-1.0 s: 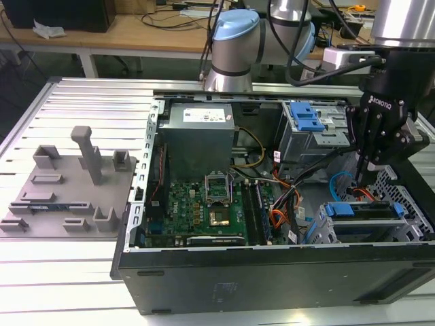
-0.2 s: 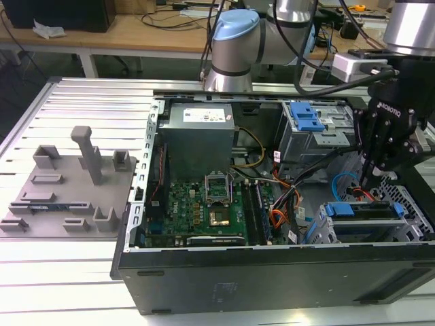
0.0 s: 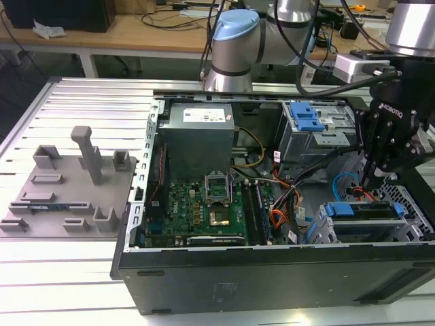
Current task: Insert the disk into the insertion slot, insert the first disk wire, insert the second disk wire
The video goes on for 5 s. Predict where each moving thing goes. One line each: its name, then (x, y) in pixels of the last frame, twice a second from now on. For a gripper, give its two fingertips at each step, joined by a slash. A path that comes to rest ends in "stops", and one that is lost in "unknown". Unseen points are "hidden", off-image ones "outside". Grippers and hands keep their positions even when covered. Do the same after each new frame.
gripper: (370, 184)/(372, 186) (369, 184)/(371, 187) (370, 188)/(372, 191) (372, 193)/(375, 196) (372, 194)/(375, 197) (372, 194)/(375, 198) (372, 196)/(375, 199) stops

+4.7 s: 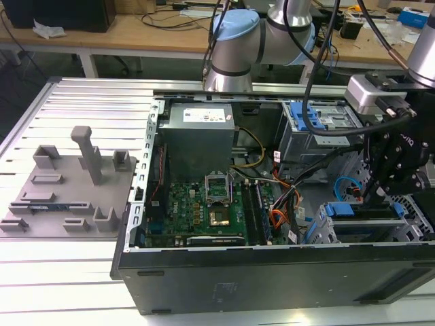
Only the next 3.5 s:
gripper: (372, 197)/(374, 201) (371, 199)/(373, 202) (370, 200)/(372, 203) (368, 199)/(372, 206) (376, 186)/(383, 197) (389, 178)/(391, 180) stops

